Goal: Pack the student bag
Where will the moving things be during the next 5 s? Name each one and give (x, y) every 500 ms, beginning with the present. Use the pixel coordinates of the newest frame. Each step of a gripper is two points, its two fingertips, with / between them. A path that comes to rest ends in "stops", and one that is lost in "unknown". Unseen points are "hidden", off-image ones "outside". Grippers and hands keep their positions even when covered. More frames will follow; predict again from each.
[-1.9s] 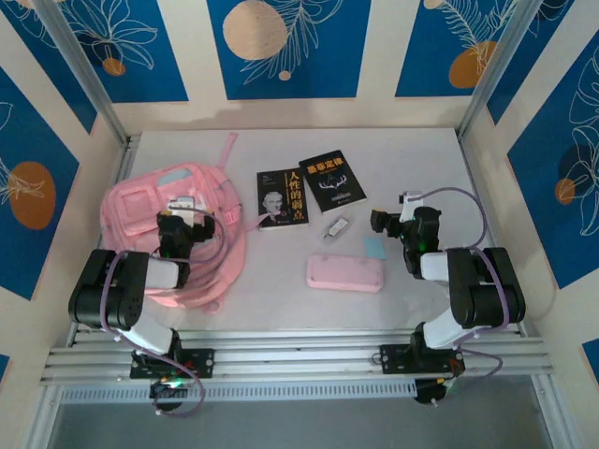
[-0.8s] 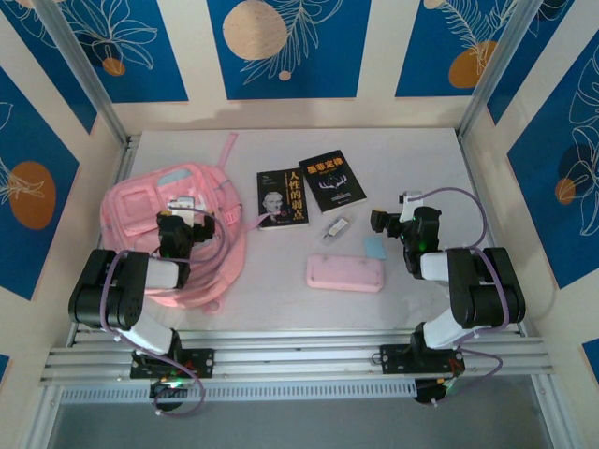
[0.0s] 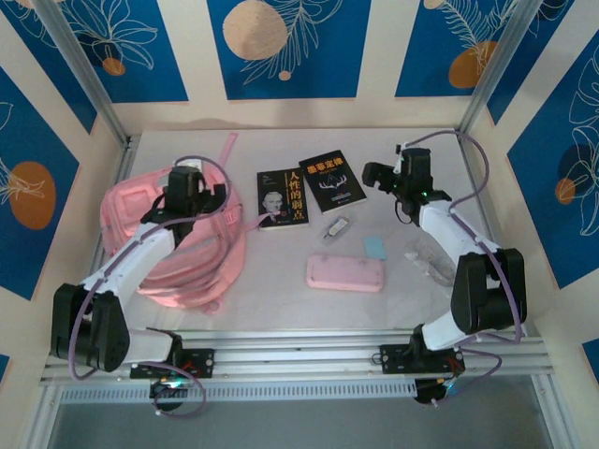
pink backpack: (174, 235) (176, 234) (180, 235) (190, 239) (197, 236) (232, 201) (259, 171) stops
robot's left gripper: (183, 191)/(218, 190) (222, 237)/(240, 239) (243, 236)/(243, 236) (248, 245)/(248, 245) (248, 248)/(249, 248) (245, 215)/(245, 215) (243, 196)/(252, 199) (275, 200)/(283, 201) (276, 195)/(285, 195) (282, 188)/(282, 188) (275, 194)/(276, 194)
robot's right gripper: (370, 170)/(401, 177) (343, 190)/(370, 194) (303, 188)/(321, 194) (256, 181)/(271, 189) (243, 199)/(244, 199) (284, 169)/(285, 169) (300, 177)/(301, 178) (296, 171)/(296, 172) (296, 171)/(296, 172) (300, 170)/(301, 171) (302, 170)/(302, 171)

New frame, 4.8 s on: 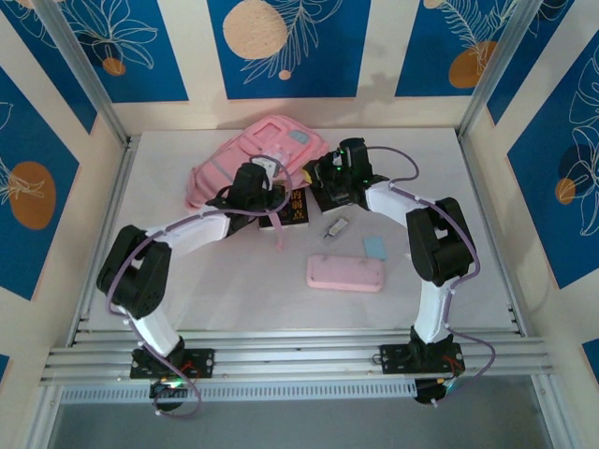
pink backpack: (256, 168) (259, 171) (261, 172) (261, 172) (259, 169) (260, 170) (265, 174) (274, 181) (280, 180) (285, 176) (290, 172)
robot's left gripper: (281, 190)/(282, 190) (276, 204)/(276, 204) (279, 208)/(282, 209) (278, 203)/(288, 204) (272, 198)/(279, 198) (271, 199)/(271, 199) (248, 216)/(249, 216) (286, 218)/(286, 218) (296, 215)/(296, 215) (257, 228)/(258, 228) (256, 226)/(256, 226)
robot's right gripper: (303, 169)/(303, 170) (306, 174)/(306, 175) (308, 171)/(309, 171) (308, 170)/(308, 170) (304, 172)/(304, 172) (309, 173)/(309, 173) (314, 167)/(314, 167) (321, 171)/(332, 192) (295, 196)/(305, 214) (307, 203)/(308, 204) (323, 176)/(323, 176)

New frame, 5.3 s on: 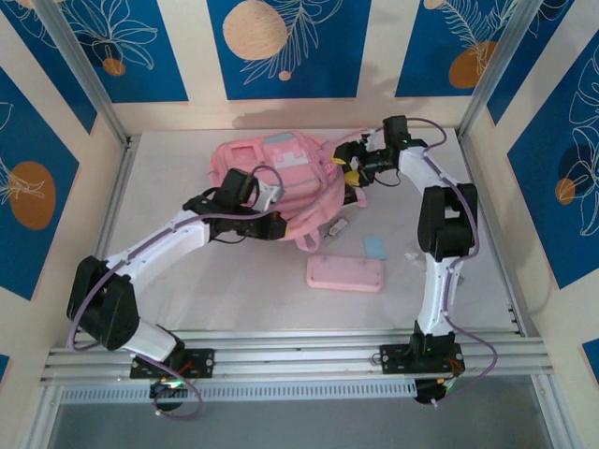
pink backpack: (280, 183) (282, 181) (279, 181) (276, 180) (268, 182) (247, 184) (227, 186) (204, 190) (195, 192) stops
robot's left gripper: (288, 232)/(288, 232) (326, 211)/(326, 211) (324, 218)/(324, 218) (299, 226)/(299, 226) (232, 221)/(233, 221) (190, 217)/(216, 207) (176, 212)/(205, 197) (203, 211)/(228, 197) (260, 233)/(281, 221) (262, 238)/(281, 227) (265, 239)/(281, 229)
robot's right gripper: (331, 161)/(342, 177) (351, 194)/(364, 219) (324, 185)/(334, 209) (326, 200)/(326, 202) (328, 202)/(329, 204) (310, 194)/(311, 196) (251, 210)/(257, 216) (275, 199)/(290, 209) (302, 196)/(316, 198) (298, 208)/(311, 207) (294, 207)/(302, 208)

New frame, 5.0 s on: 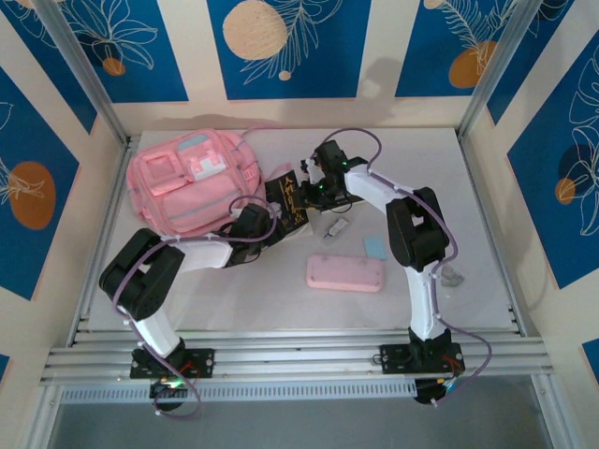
black book with portrait: (285, 206) (291, 205) (299, 196) (305, 188) (300, 187) (294, 187) (292, 186) (301, 186) (309, 189) (313, 192) (317, 190)
black book with antlers: (332, 181) (332, 181) (340, 179) (346, 178) stops
robot's left gripper: (265, 239)/(281, 229) (265, 234)/(286, 222) (285, 220)/(298, 206) (292, 211)/(297, 205) (294, 201)/(295, 200) (287, 198)/(288, 196) (282, 202)/(282, 201) (271, 208)/(282, 195) (215, 205)/(243, 203) (207, 210)/(231, 219) (202, 215)/(226, 223)
robot's right gripper: (294, 207)/(301, 208) (305, 205)/(305, 206) (313, 188)/(313, 188) (322, 187)/(322, 187) (326, 188)/(338, 210) (294, 211)/(306, 235) (292, 201)/(295, 219) (307, 204)/(308, 207) (326, 193)/(327, 195) (330, 201)/(332, 203) (334, 197)/(336, 200)

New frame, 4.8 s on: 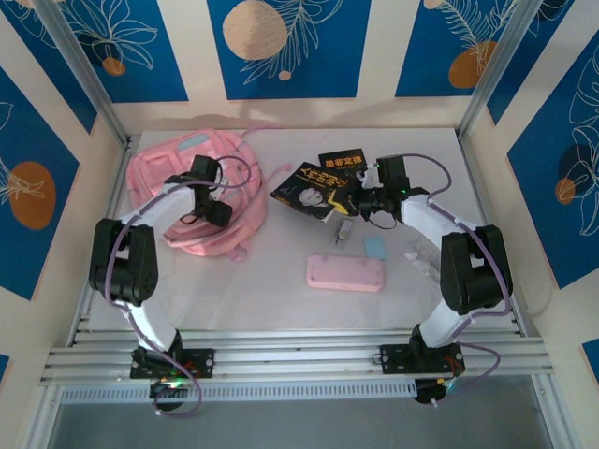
pink backpack: (195, 192) (197, 189) (209, 188) (221, 190) (223, 190) (224, 191) (218, 192) (208, 194) (204, 195) stops
black book with portrait: (312, 192) (324, 188) (338, 183) (323, 189) hidden hidden hidden hidden hidden hidden hidden
robot's left gripper: (200, 210)/(223, 218) (222, 216)/(222, 216) (232, 190)/(232, 190) (234, 163)/(234, 163) (237, 159)/(237, 159) (241, 162)/(241, 162) (233, 164)/(233, 164) (216, 185)/(227, 183) (249, 185)/(278, 181) (286, 197)/(311, 192) (304, 196)/(324, 191)
robot's right gripper: (330, 200)/(332, 202) (340, 197)/(342, 200) (354, 191)/(356, 193) (342, 202)/(343, 204) (289, 203)/(290, 204) (238, 200)/(240, 202) (267, 193)/(275, 204) (343, 184)/(359, 192) (371, 182)/(389, 190) (355, 182)/(371, 189) (345, 175)/(354, 183)

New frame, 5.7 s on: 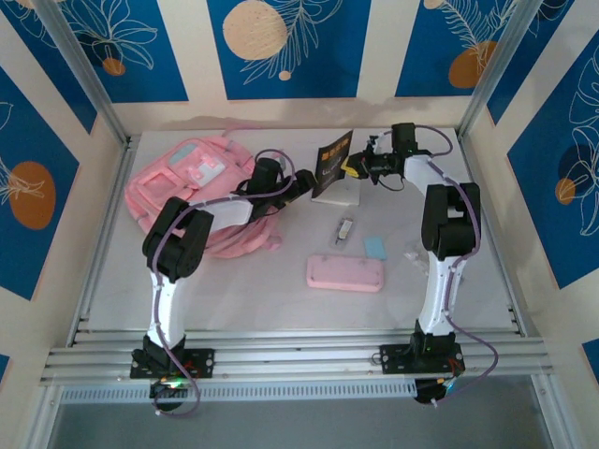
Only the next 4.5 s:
black book with antlers: (336, 173) (337, 179) (335, 186) (335, 197) (338, 208) (343, 209) (344, 208) (345, 207) (330, 179) (320, 163)
robot's left gripper: (296, 193)/(314, 180) (298, 191)/(310, 175) (314, 200)/(322, 182) (316, 203)/(323, 185) (316, 203)/(321, 187) (319, 209)/(324, 199) (327, 204)/(331, 197) (331, 204)/(332, 202) (319, 175)/(320, 173) (301, 165)/(302, 162)
robot's right gripper: (341, 167)/(342, 167) (336, 153)/(336, 154) (335, 175)/(335, 175) (324, 179)/(324, 179) (344, 203)/(344, 203) (352, 212)/(363, 223) (360, 216)/(373, 224) (354, 217)/(368, 225) (344, 193)/(362, 215) (315, 183)/(323, 208)

